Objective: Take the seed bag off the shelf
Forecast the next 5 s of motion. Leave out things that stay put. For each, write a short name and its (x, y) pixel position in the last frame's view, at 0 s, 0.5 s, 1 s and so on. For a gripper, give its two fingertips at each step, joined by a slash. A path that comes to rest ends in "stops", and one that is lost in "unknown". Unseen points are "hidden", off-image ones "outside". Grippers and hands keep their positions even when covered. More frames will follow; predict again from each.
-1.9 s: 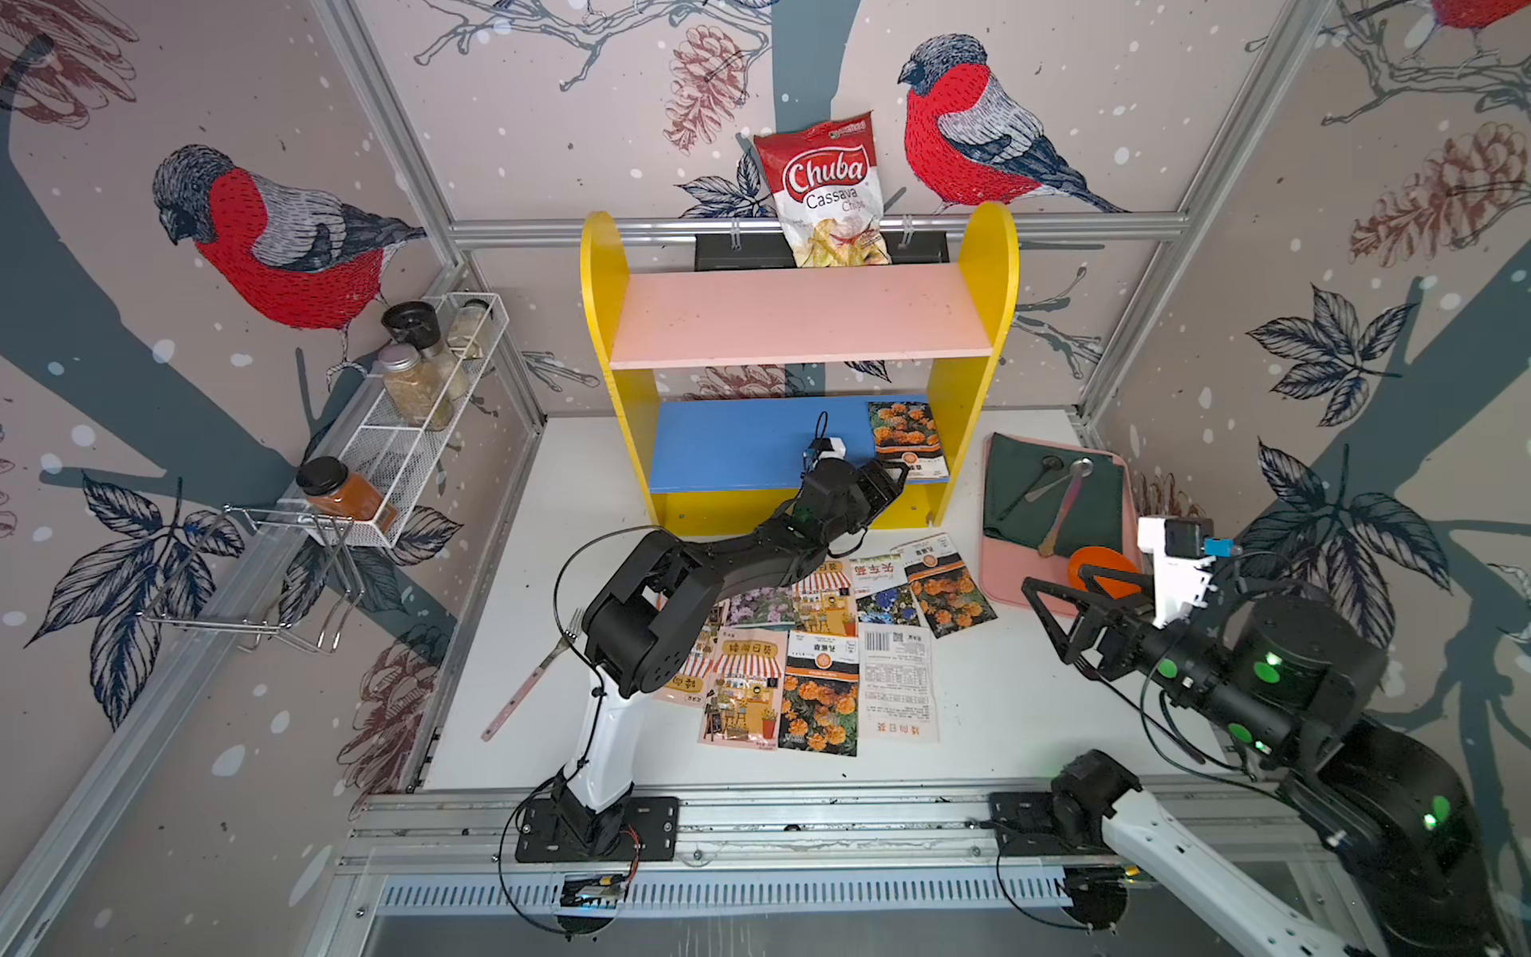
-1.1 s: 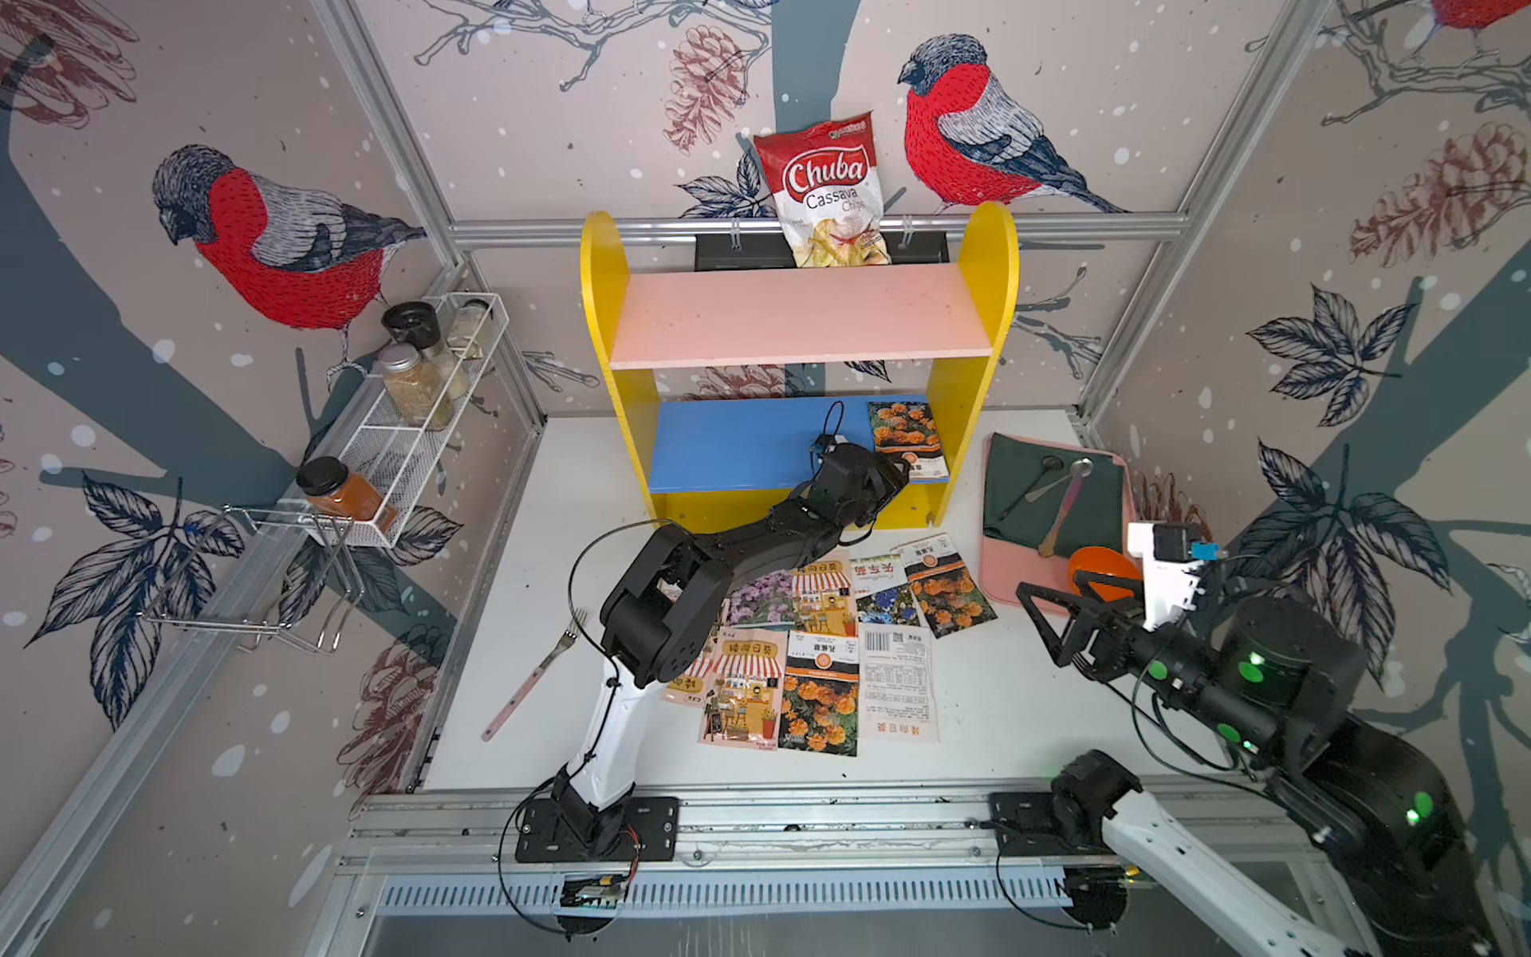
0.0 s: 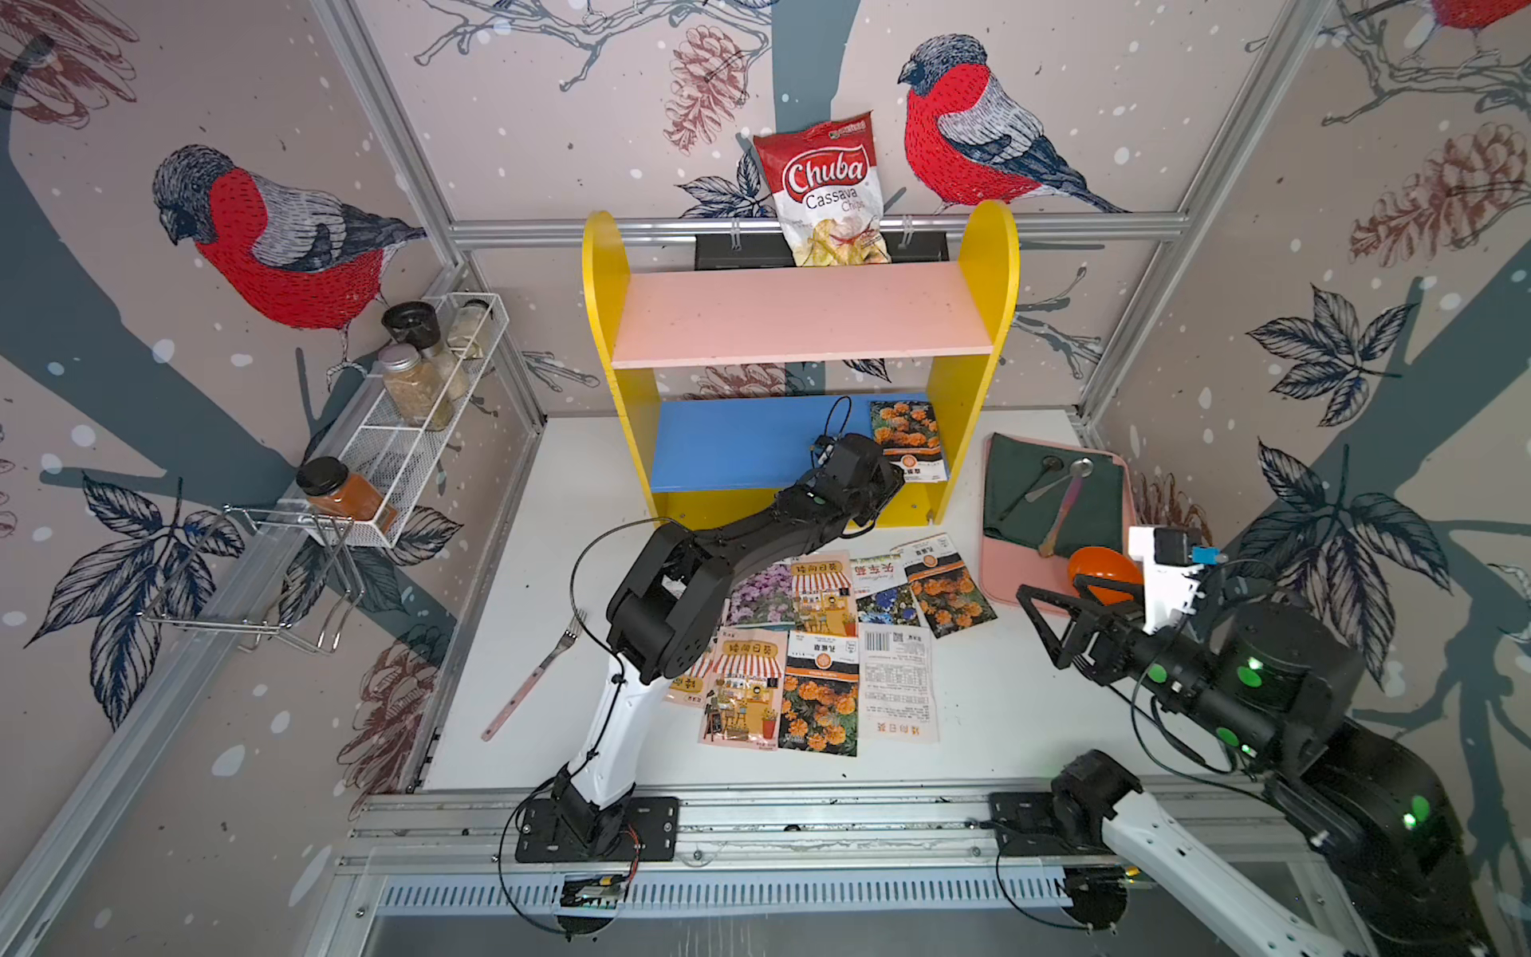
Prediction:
marigold seed bag: (907, 440) (902, 452) (899, 459) (895, 459) (897, 476) (879, 494) (876, 515) (906, 538) (911, 539) (923, 544) (926, 544)
robot's left gripper: (885, 486)/(900, 468) (881, 493)/(893, 479) (882, 493)/(887, 487) (883, 490)/(884, 489) (885, 504)/(886, 502) (858, 520)/(859, 519) (847, 559)/(848, 559) (869, 589)/(870, 589) (872, 591)/(872, 591) stops
robot's right gripper: (1019, 589)/(1071, 579) (1017, 590)/(1070, 580) (1016, 587)/(1068, 577) (1014, 585)/(1066, 576) (1015, 584)/(1067, 577) (985, 576)/(1026, 575) (951, 563)/(970, 562) (959, 546)/(961, 543) stops

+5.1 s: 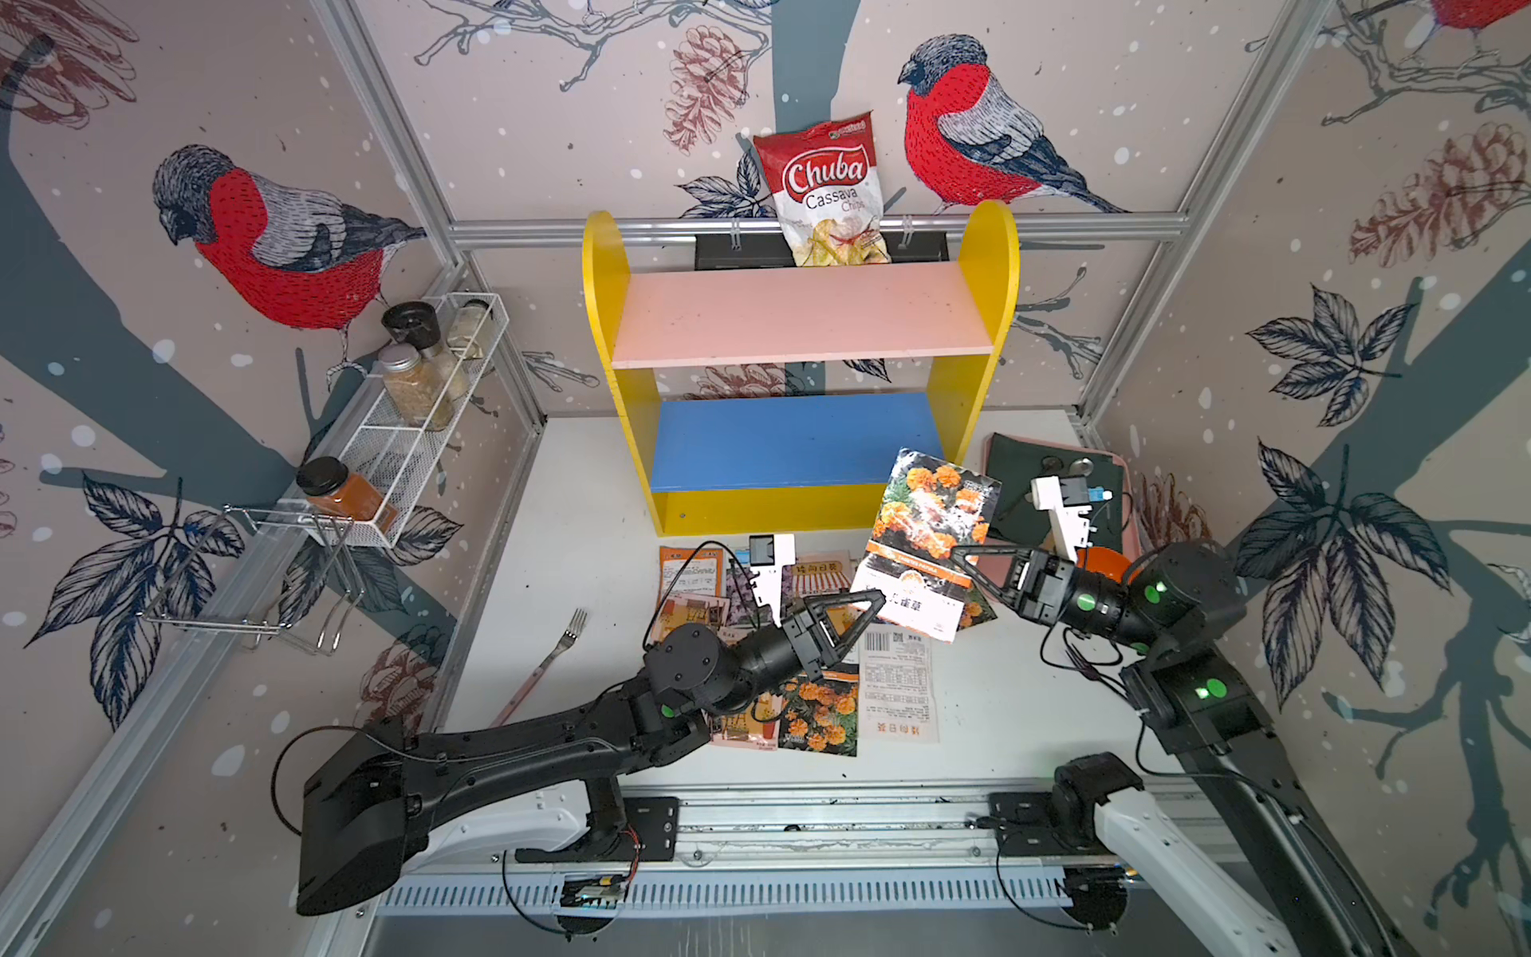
marigold seed bag: (926, 543) (926, 546) (921, 563) (919, 574) (917, 585) (924, 599) (942, 615) (959, 635) (976, 663) (973, 673) (969, 683)
robot's left gripper: (882, 596)/(883, 596) (877, 578)/(900, 600) (853, 565)/(889, 601) (868, 572)/(885, 589) (882, 580)/(884, 582) (881, 583)/(882, 584) (890, 605)/(891, 605) (943, 627)/(944, 627) (961, 655)/(962, 655) (962, 670)/(963, 670) (944, 681)/(955, 677)
robot's right gripper: (954, 550)/(953, 550) (957, 548)/(957, 547) (948, 574)/(948, 573) (942, 595)/(941, 594) (942, 590)/(941, 589) (954, 589)/(954, 565) (989, 567)/(1031, 552) (1009, 604)/(1067, 603) (1010, 618)/(1070, 619) stops

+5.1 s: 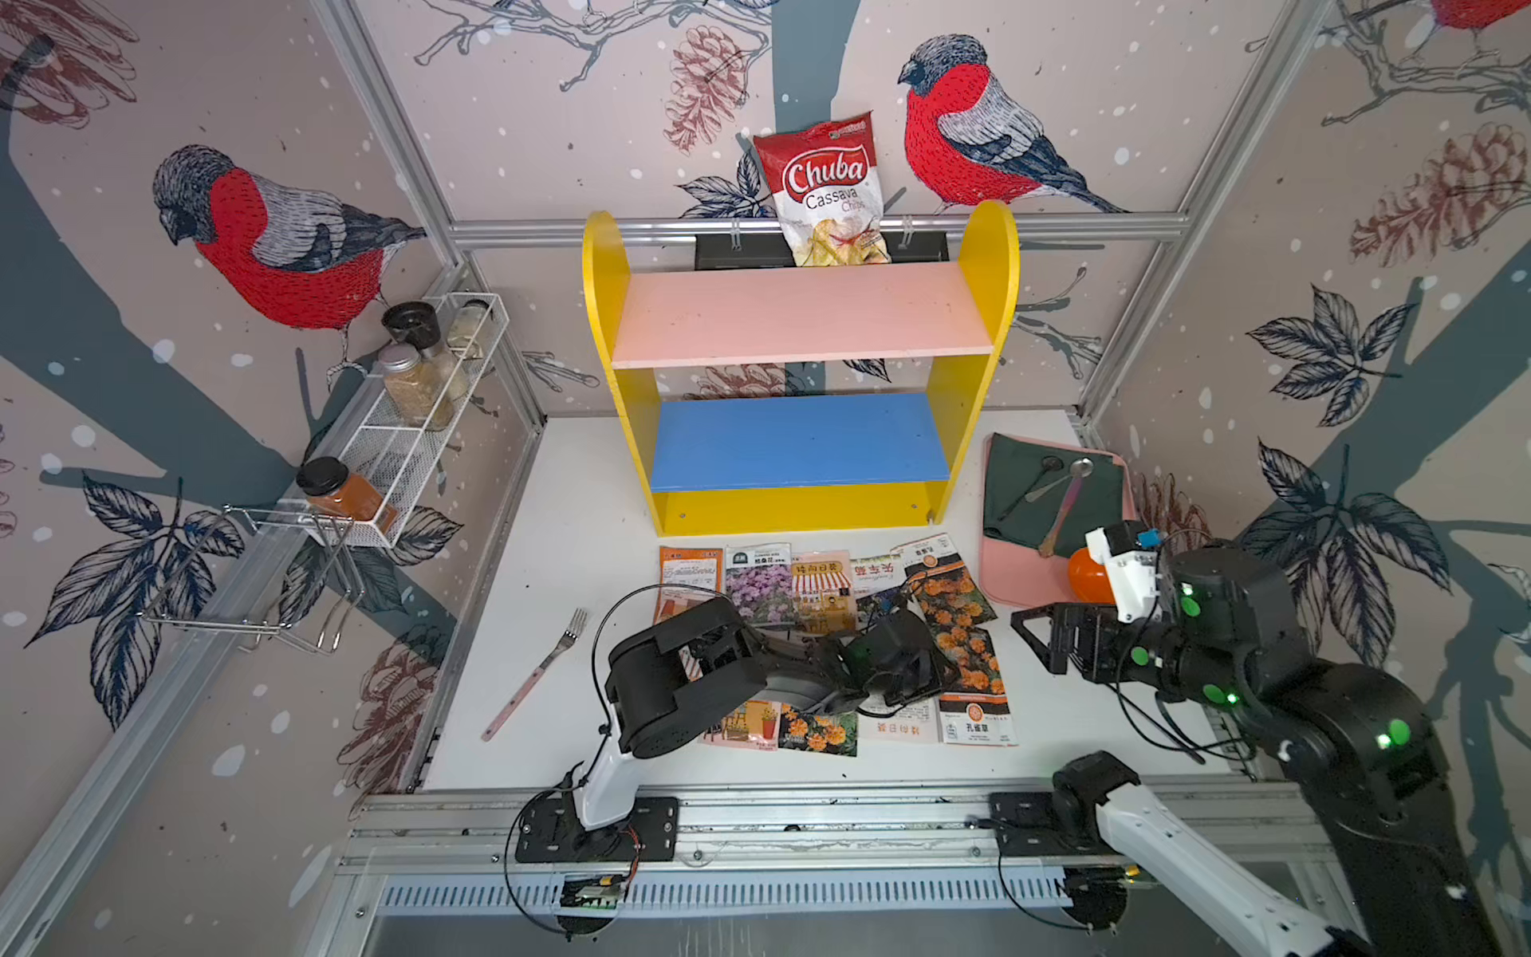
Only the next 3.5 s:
robot's left gripper: (946, 680)/(961, 675) (924, 679)/(976, 667) (916, 627)/(968, 626) (731, 546)/(789, 543) (593, 567)/(652, 541) (563, 575)/(624, 553) (574, 560)/(634, 549) (595, 540)/(653, 536)
robot's right gripper: (1012, 619)/(1073, 619) (1013, 622)/(1074, 621) (996, 605)/(1049, 600) (985, 571)/(1040, 564) (1030, 524)/(1097, 536) (1042, 539)/(1103, 559) (1013, 538)/(1072, 549) (1010, 526)/(1070, 535)

